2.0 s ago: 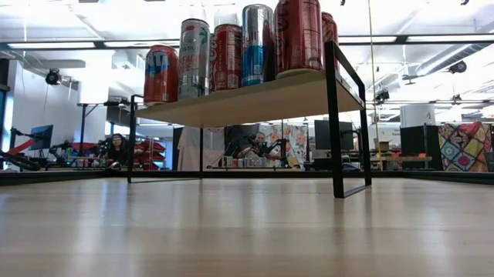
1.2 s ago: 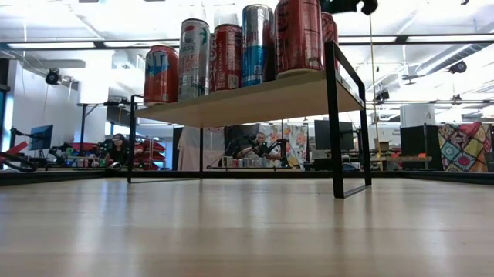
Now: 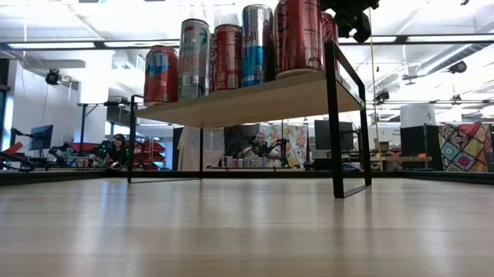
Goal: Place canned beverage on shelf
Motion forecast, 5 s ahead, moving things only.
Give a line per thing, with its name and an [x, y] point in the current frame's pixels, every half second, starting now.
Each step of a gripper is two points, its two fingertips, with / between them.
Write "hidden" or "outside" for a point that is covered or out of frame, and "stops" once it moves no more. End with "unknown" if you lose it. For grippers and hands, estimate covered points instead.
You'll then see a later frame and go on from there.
robot's right gripper: [297, 26]/[311, 35] [290, 31]/[303, 40] [287, 29]/[300, 37] [288, 30]/[301, 37] [289, 33]/[302, 40] [290, 36]/[303, 43] [289, 36]/[302, 44] stops

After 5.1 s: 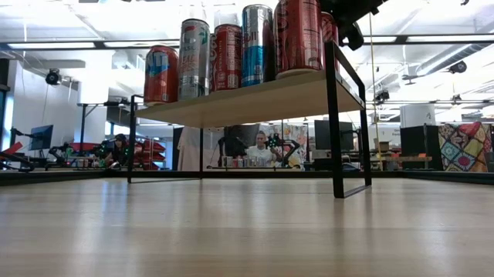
robot's right gripper: [288, 39]/[301, 48] [290, 25]/[302, 33] [318, 30]/[328, 37] [315, 35]/[324, 43] [306, 39]/[317, 46] [306, 41]/[317, 49] [305, 40]/[318, 50] [304, 21]/[317, 33] [311, 5]/[321, 15] [347, 33]/[347, 33] [340, 47]/[340, 47]

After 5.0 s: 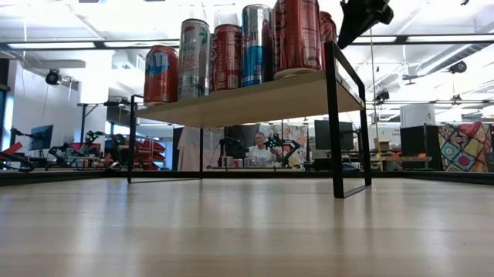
robot's right gripper: [340, 47]/[340, 47] [329, 45]/[329, 45] [330, 34]/[330, 34] [311, 30]/[311, 30] [302, 40]/[302, 40] [301, 39]/[301, 39] [300, 38]/[300, 38] [297, 33]/[297, 33] [291, 38]/[291, 38] [293, 42]/[293, 42] [292, 36]/[292, 36]

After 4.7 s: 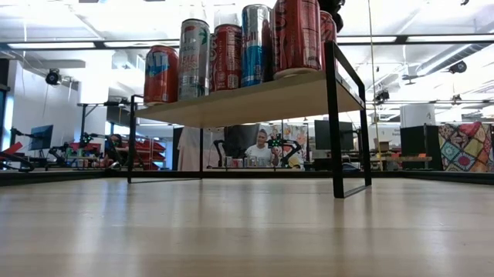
robot's right gripper: [293, 42]/[293, 42] [291, 27]/[291, 27] [288, 2]/[288, 2] outside [251, 1]/[251, 1] [259, 9]/[259, 9] [263, 8]/[263, 8] outside [319, 21]/[319, 21] outside outside

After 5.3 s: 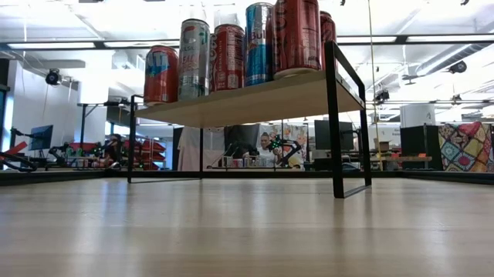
robot's left gripper: outside outside outside outside [117, 32]/[102, 15] [120, 49]/[110, 37] [118, 68]/[117, 67] [121, 72]/[119, 71] stops
robot's right gripper: outside outside [374, 2]/[374, 2] outside [395, 40]/[395, 40] [393, 50]/[393, 50] [394, 62]/[394, 62] [392, 64]/[392, 64] [392, 64]/[392, 64] [389, 61]/[389, 61] [381, 80]/[381, 80]

